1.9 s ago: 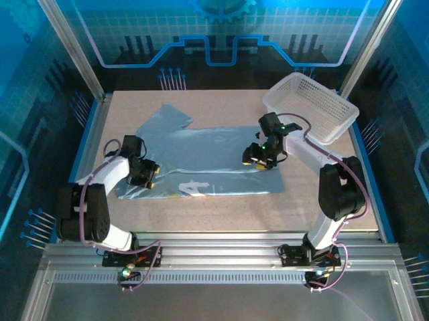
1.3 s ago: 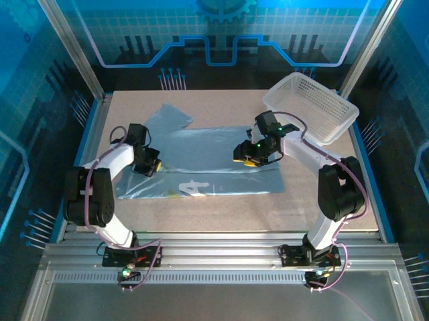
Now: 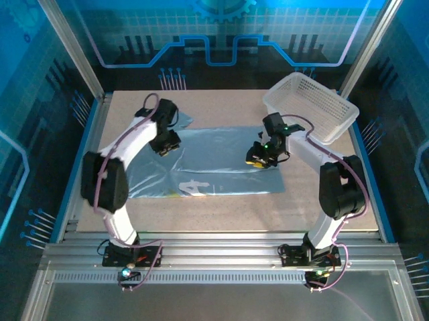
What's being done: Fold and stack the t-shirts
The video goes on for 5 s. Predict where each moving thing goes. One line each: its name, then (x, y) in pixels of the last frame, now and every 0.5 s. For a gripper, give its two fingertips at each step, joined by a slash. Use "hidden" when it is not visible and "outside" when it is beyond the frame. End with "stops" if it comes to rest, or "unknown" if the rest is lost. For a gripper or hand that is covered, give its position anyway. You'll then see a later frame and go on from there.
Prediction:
robot's left gripper: (165, 150)/(171, 147) (199, 170)/(200, 170) (215, 165)/(215, 165) (216, 165)/(216, 165) (211, 161)/(215, 159) (146, 175)/(148, 173) (128, 172)/(129, 171) (120, 170)/(124, 166) (120, 187)/(123, 184) (110, 182)/(117, 177) (141, 172)/(145, 168)
robot's right gripper: (249, 160)/(255, 163) (253, 169)/(256, 170) (255, 156)/(258, 158) (260, 154)/(263, 156) (261, 162)/(264, 164) (261, 157)/(266, 159) (263, 171)/(269, 173) (263, 166)/(270, 168) (262, 171)/(269, 173) (264, 171)/(270, 173) (257, 170)/(264, 173)

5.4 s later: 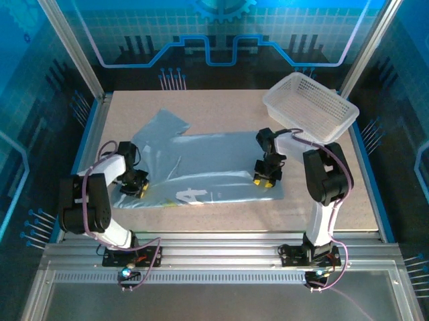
white plastic basket: (310, 108) (311, 108) (311, 108) (312, 108) (316, 107) stops
robot's left gripper: (137, 193)/(140, 189) (131, 160)/(137, 153) (151, 123)/(157, 116) (152, 113)/(160, 107) (152, 112)/(161, 105) (150, 111)/(160, 105) (151, 111)/(160, 104) (152, 107)/(161, 101) (156, 113)/(166, 109) (158, 119)/(158, 119) (155, 116)/(155, 116)
robot's right gripper: (260, 182)/(267, 185) (261, 164)/(270, 168) (264, 129)/(271, 133) (268, 131)/(275, 136) (277, 128)/(285, 132) (270, 129)/(279, 132) (266, 139)/(272, 142) (265, 140)/(265, 140) stops

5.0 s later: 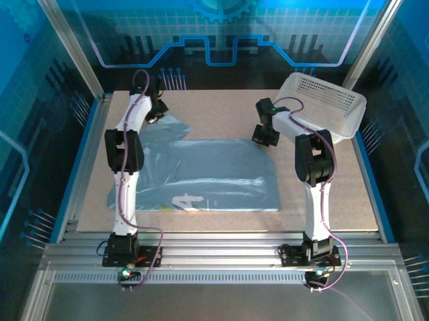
light blue t-shirt: (194, 172) (194, 172) (194, 174) (194, 181) (194, 184) (194, 185) (194, 186) stops
robot's left gripper: (155, 115)/(155, 115) (149, 113)/(149, 113) (137, 130)/(138, 130) (123, 159)/(123, 159) (116, 167)/(116, 167) (115, 177)/(115, 177) (116, 186)/(117, 186) (116, 191)/(116, 190) stops
robot's right gripper: (263, 142)/(264, 142) (265, 137)/(265, 137) (267, 140)/(268, 140) (273, 157)/(274, 157) (272, 163)/(272, 163) (274, 169)/(275, 169) (275, 173)/(275, 173) (275, 176)/(276, 176) (273, 170)/(279, 172) (271, 177)/(276, 179) (283, 179)/(283, 179)

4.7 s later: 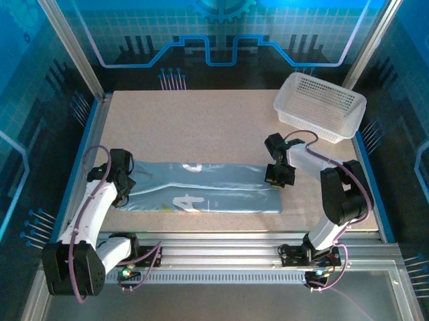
robot's right gripper: (277, 183)/(278, 183) (281, 164)/(285, 166) (272, 162)/(279, 165) (270, 166)/(277, 168) (284, 165)/(288, 166) (264, 168)/(275, 169) (280, 167)/(287, 168) (280, 162)/(289, 164) (277, 177)/(284, 180) (278, 184)/(282, 186) (282, 184)/(283, 184)

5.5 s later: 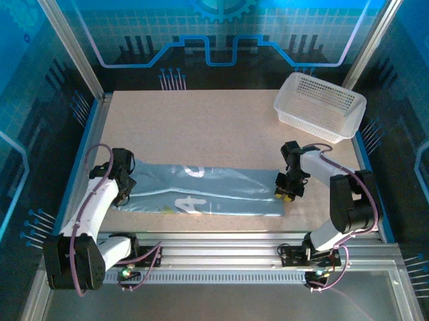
light blue t-shirt: (198, 190) (198, 190) (198, 190) (198, 190) (199, 191) (203, 184) (208, 177) (212, 171) stops
robot's left gripper: (115, 192)/(115, 192) (114, 195)/(115, 195) (116, 194)/(117, 194) (122, 201)/(122, 201) (132, 197)/(132, 197) (148, 191)/(149, 191) (168, 170)/(168, 169) (150, 182)/(150, 182) (145, 178)/(157, 170) (166, 163)/(173, 158) (166, 164)/(172, 160)
robot's right gripper: (281, 195)/(286, 197) (272, 178)/(278, 180) (265, 173)/(272, 175) (265, 173)/(271, 175) (251, 173)/(259, 175) (249, 169)/(256, 171) (259, 151)/(267, 154) (253, 150)/(263, 152) (250, 153)/(260, 155) (242, 155)/(251, 157) (242, 155)/(251, 157)

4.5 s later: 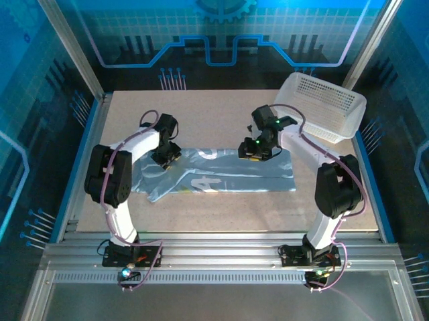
robot's left gripper: (166, 163)/(173, 158) (166, 164)/(172, 160) (169, 164)/(169, 164) (165, 166)/(172, 161) (168, 168)/(175, 162) (169, 167)/(173, 164) (170, 166)/(170, 166) (179, 175)/(180, 174) (188, 184)/(189, 183) (174, 188)/(183, 181) (141, 186)/(150, 180)
robot's right gripper: (242, 155)/(251, 157) (242, 155)/(251, 157) (242, 155)/(251, 157) (242, 156)/(251, 158) (242, 158)/(250, 160) (242, 159)/(251, 161) (242, 158)/(250, 160) (241, 159)/(249, 161) (243, 164)/(250, 166) (243, 164)/(251, 166) (240, 159)/(248, 161)

